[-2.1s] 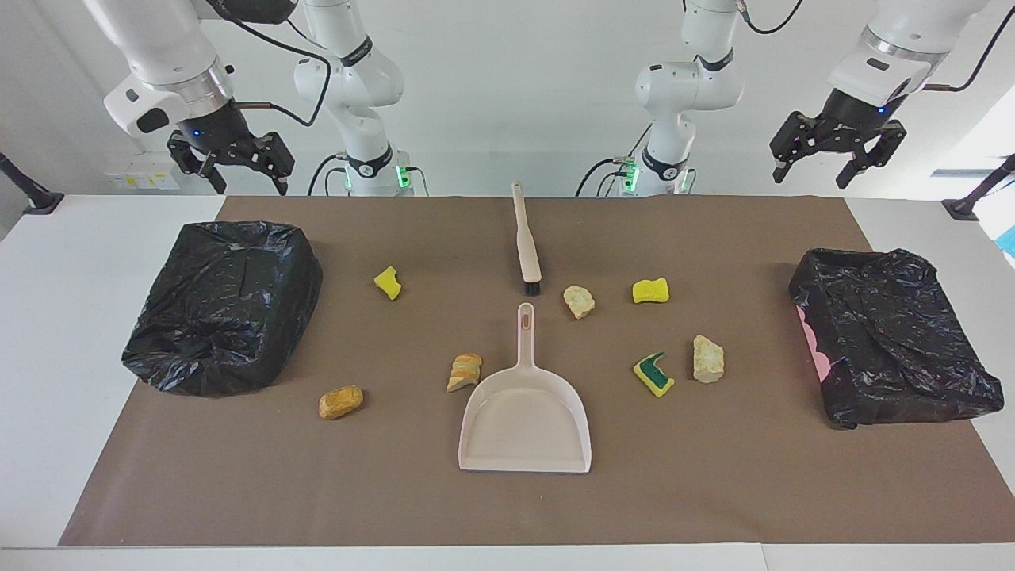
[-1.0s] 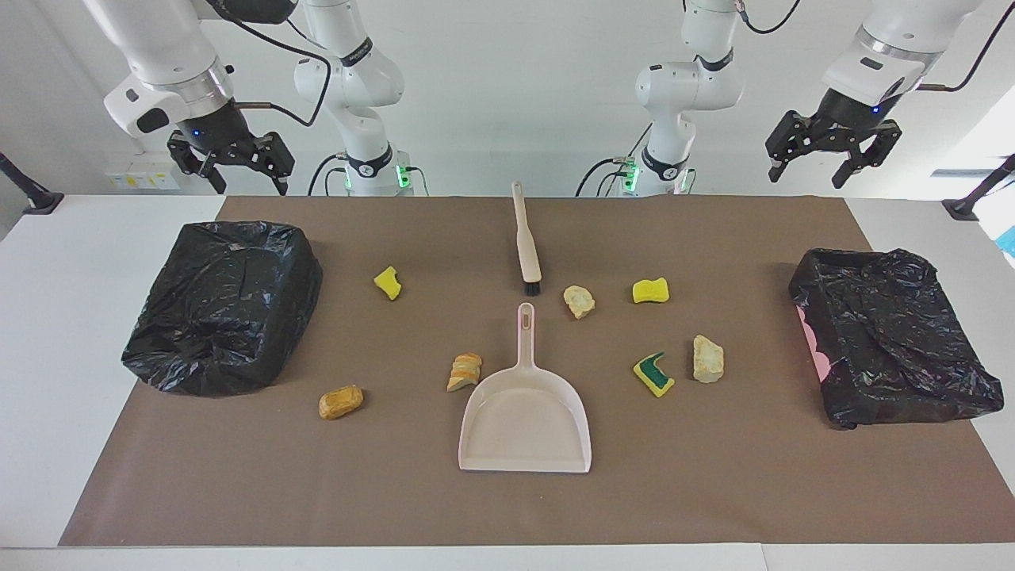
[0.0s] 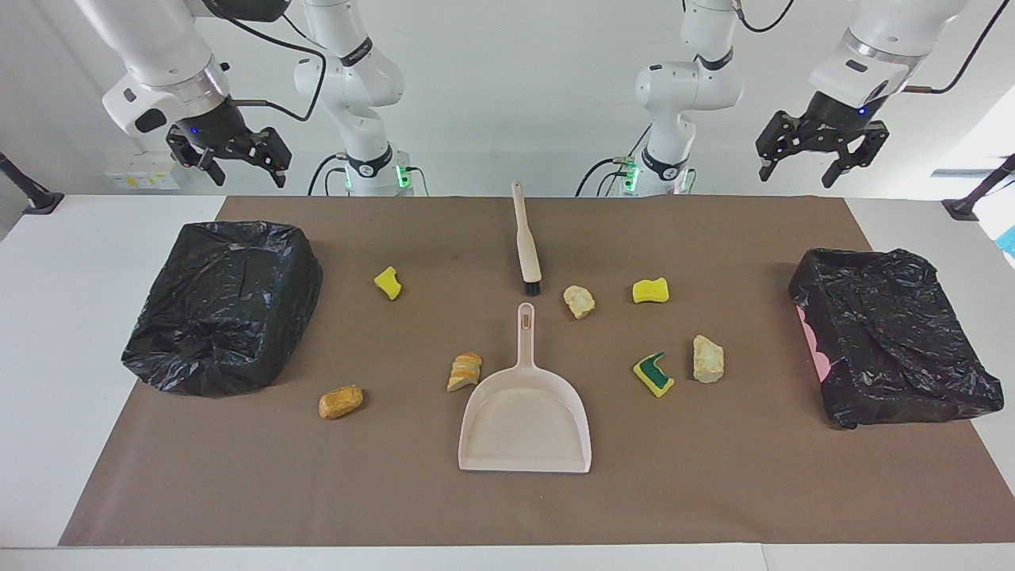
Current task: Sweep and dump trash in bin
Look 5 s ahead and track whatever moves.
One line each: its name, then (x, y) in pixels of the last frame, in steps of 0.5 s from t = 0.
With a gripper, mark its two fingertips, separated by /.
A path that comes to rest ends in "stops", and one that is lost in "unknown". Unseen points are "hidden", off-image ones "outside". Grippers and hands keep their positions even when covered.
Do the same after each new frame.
beige hand brush: (527, 243) (527, 243) (527, 243) (527, 243) (527, 243) (527, 243) (527, 243) hidden (577, 277) (635, 304) (704, 321)
small pale bread piece: (579, 301) (579, 301) (579, 301) (579, 301) (579, 301) (579, 301) (579, 301) (581, 302) (600, 307) (648, 316) (644, 318)
robot's left gripper: (767, 177)/(825, 182) (699, 177)/(753, 181) (599, 187)/(645, 189) (532, 198)/(571, 199) (506, 207)/(542, 210) (506, 207)/(538, 211) (520, 215)/(531, 217) (530, 223)/(540, 224) (565, 247)/(576, 247) (621, 268)/(632, 268) (688, 272)/(700, 272)
robot's right gripper: (224, 182)/(280, 184) (231, 190)/(288, 191) (277, 252)/(335, 251) (339, 300)/(393, 302) (418, 339)/(466, 345) (468, 340)/(514, 349) (491, 344)/(536, 352) (502, 345)/(543, 351) (514, 351)/(529, 352) (512, 349)/(533, 350) (513, 337)/(528, 336)

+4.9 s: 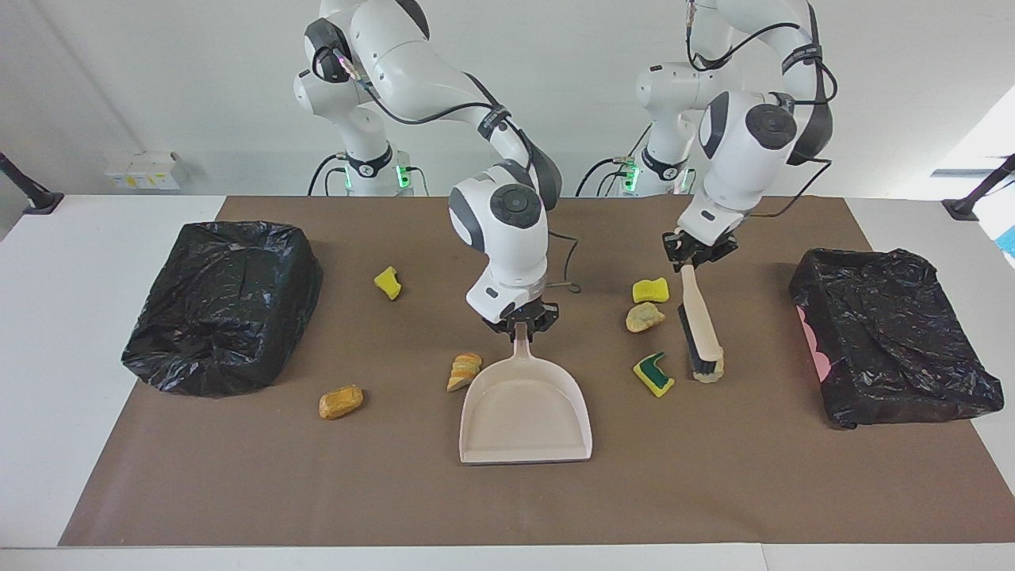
beige dustpan: (525, 400) (528, 384) (513, 345) (504, 318) (504, 313) (511, 307) stops
beige hand brush: (696, 320) (743, 322) (733, 320) (705, 313) (673, 304) (641, 302) (599, 294) (554, 280) (600, 264) (643, 257) (638, 269)
small pale bread piece: (644, 317) (645, 319) (645, 319) (644, 318) (635, 313) (611, 311) (575, 303) (528, 288) (531, 286) stops
oblong bread piece with golden crust: (707, 358) (707, 358) (707, 358) (685, 356) (651, 345) (618, 342) (573, 333) (524, 325) stops
yellow sponge: (650, 290) (650, 290) (650, 290) (650, 290) (648, 290) (637, 286) (622, 285) (622, 285) stops
green and yellow sponge: (653, 374) (653, 374) (653, 374) (651, 374) (640, 372) (622, 374) (601, 377) stops
robot's left gripper: (677, 270)/(689, 270) (721, 282)/(732, 281) (717, 283)/(729, 283) (693, 276)/(705, 276) (664, 267)/(675, 268) (642, 266)/(653, 268) (599, 261)/(610, 263) (553, 243)/(563, 246) (591, 224)/(602, 225) (624, 213)/(634, 211) (605, 241)/(615, 238)
robot's right gripper: (514, 340)/(529, 339) (498, 321)/(513, 317) (455, 298)/(467, 289) (443, 296)/(449, 283) (443, 293)/(448, 281) (458, 292)/(460, 280) stops

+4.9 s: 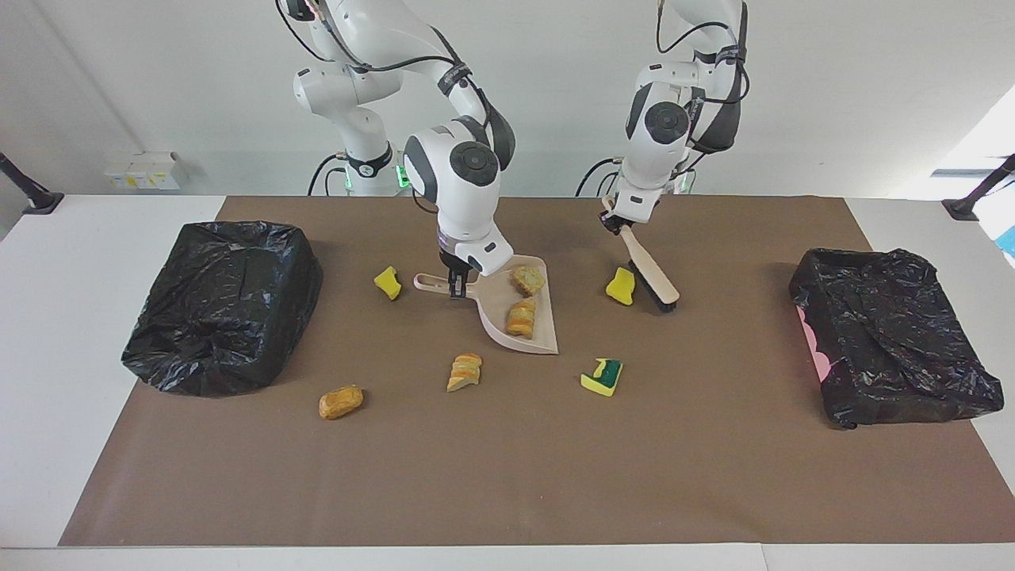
beige hand brush: (645, 263) (602, 294) (547, 286) (568, 294) (612, 330) (638, 355) (632, 348) (598, 317) (564, 299) (572, 300) (579, 300)
oblong bread piece with golden crust: (520, 319) (520, 319) (505, 314) (499, 313) stops
yellow sponge: (622, 285) (586, 315) (531, 313) (529, 315) (529, 318) stops
green and yellow sponge: (601, 377) (601, 377) (601, 377) (601, 377) (601, 377) (601, 377) (593, 369) (565, 338) (538, 330) (543, 333) (547, 334)
robot's left gripper: (614, 235)/(623, 231) (574, 264)/(584, 262) (532, 254)/(542, 254) (551, 252)/(562, 253) (615, 292)/(627, 295) (662, 321)/(674, 327) (661, 318)/(671, 325) (629, 282)/(638, 289) (577, 262)/(588, 266) (569, 260)/(580, 262) (567, 259)/(579, 259)

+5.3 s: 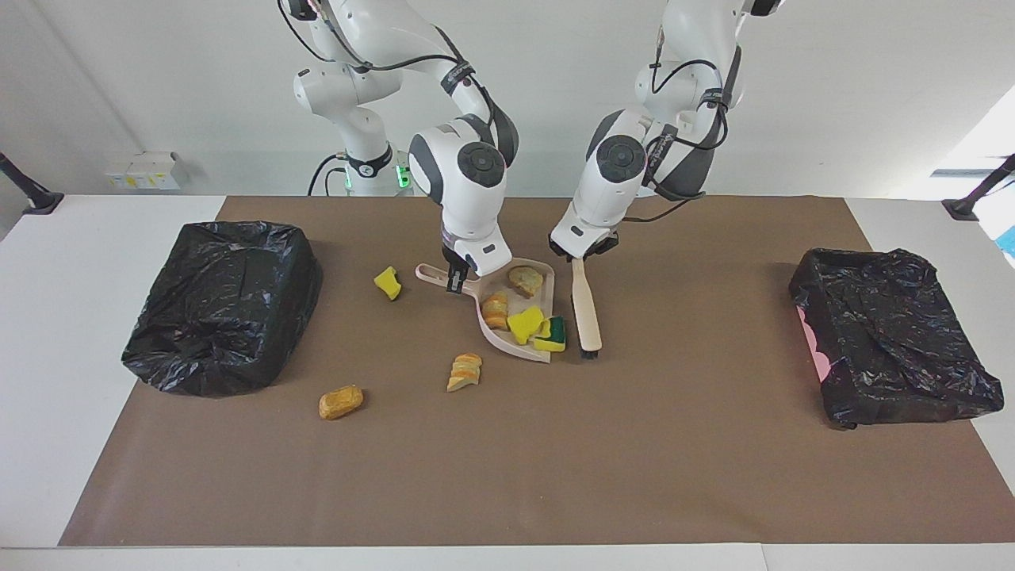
beige dustpan: (509, 305) (506, 310) (515, 314) (519, 317) (518, 316) (516, 316) (505, 317) (471, 315) (410, 312) (313, 292) (218, 266)
beige hand brush: (584, 300) (585, 306) (570, 301) (562, 299) (571, 301) (581, 302) (590, 296) (586, 268) (555, 234) (546, 226) (546, 225)
small pale bread piece: (525, 281) (522, 286) (530, 290) (534, 293) (534, 291) (531, 291) (520, 292) (489, 288) (429, 283) (328, 265) (234, 239)
oblong bread piece with golden crust: (495, 311) (492, 317) (500, 321) (505, 324) (505, 324) (503, 325) (491, 326) (459, 325) (395, 322) (296, 302) (204, 277)
yellow sponge: (525, 324) (522, 327) (526, 329) (528, 331) (530, 332) (530, 333) (519, 334) (487, 333) (420, 330) (322, 309) (230, 283)
green and yellow sponge: (549, 335) (545, 337) (538, 337) (537, 338) (545, 339) (547, 341) (540, 342) (511, 340) (445, 339) (347, 315) (256, 287)
robot's left gripper: (569, 260)/(580, 260) (578, 271)/(589, 270) (571, 267)/(582, 268) (554, 263)/(566, 264) (567, 267)/(578, 268) (571, 269)/(582, 269) (579, 262)/(591, 262) (577, 234)/(588, 233) (541, 204)/(551, 204) (535, 199)/(544, 199) (532, 198)/(547, 198)
robot's right gripper: (454, 292)/(457, 280) (450, 303)/(453, 291) (462, 307)/(466, 296) (464, 306)/(467, 295) (461, 306)/(464, 295) (459, 308)/(462, 296) (449, 311)/(452, 299) (411, 309)/(414, 296) (337, 306)/(343, 292) (239, 295)/(244, 280) (132, 261)/(138, 247)

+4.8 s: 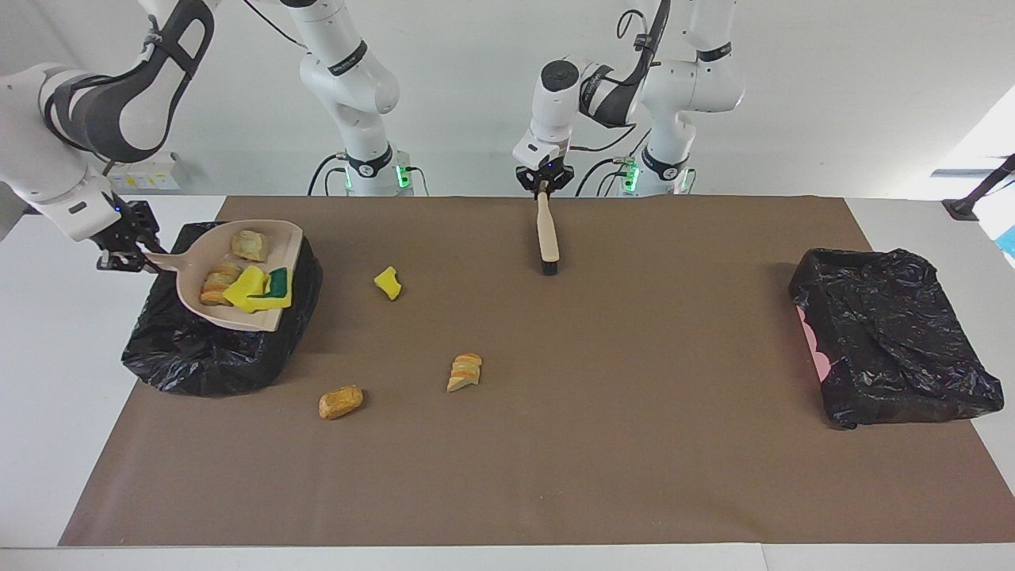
beige dustpan: (235, 271) (190, 256) (184, 249) (148, 233) (168, 237) (245, 264) (343, 303) (431, 335) (504, 353) (536, 366) (553, 373)
small pale bread piece: (249, 244) (210, 230) (227, 235) (238, 246) (235, 249) hidden (235, 249) stops
oblong bread piece with golden crust: (220, 282) (176, 267) (191, 268) (211, 293) stops
yellow sponge: (246, 287) (203, 277) (220, 282) (235, 289) (236, 290) hidden (236, 290) stops
green and yellow sponge: (271, 290) (232, 282) (247, 291) (260, 289) stops
robot's left gripper: (534, 199)/(544, 198) (524, 197)/(557, 199) (553, 221)/(594, 224) (631, 245)/(681, 249) (734, 205)/(792, 213) (757, 201)/(817, 209) (762, 201)/(822, 208) (783, 203)/(842, 207) (779, 203)/(839, 207) stops
robot's right gripper: (160, 272)/(166, 259) (103, 247)/(109, 233) (105, 229)/(112, 215) (67, 205)/(76, 192) (64, 196)/(74, 184) (164, 232)/(175, 219) (279, 269)/(290, 258) (382, 286)/(395, 278) (472, 298)/(485, 293) (539, 311)/(553, 310) (525, 319)/(558, 318)

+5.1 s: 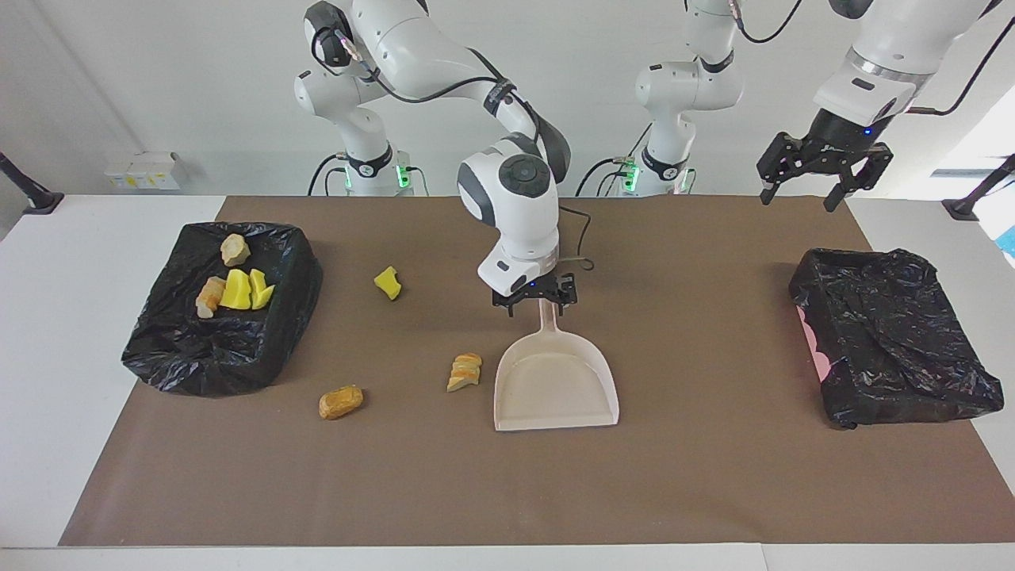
beige dustpan: (553, 373) (553, 373) (553, 373) (553, 373) (553, 373) (552, 372) (550, 373) (554, 374) (561, 369) (565, 361) (563, 354)
beige hand brush: hidden hidden (546, 225) (546, 225) (546, 225) hidden hidden (546, 225) (545, 226) (539, 229) (520, 238)
robot's left gripper: (769, 201)/(828, 206) (710, 233)/(767, 240) (615, 267)/(665, 274) (564, 300)/(609, 302) (533, 308)/(577, 310) (525, 305)/(563, 308) (543, 307)/(557, 307) (559, 304)/(574, 306) (604, 307)/(617, 314) (623, 309)/(633, 319) (625, 309)/(632, 321)
robot's right gripper: (516, 315)/(558, 314) (449, 297)/(498, 293) (440, 275)/(488, 270) (459, 240)/(502, 235) (485, 217)/(526, 214) (512, 200)/(551, 199) (521, 202)/(557, 202) (526, 203)/(553, 203) (539, 205)/(549, 205) (533, 208)/(543, 208) (505, 208)/(515, 210)

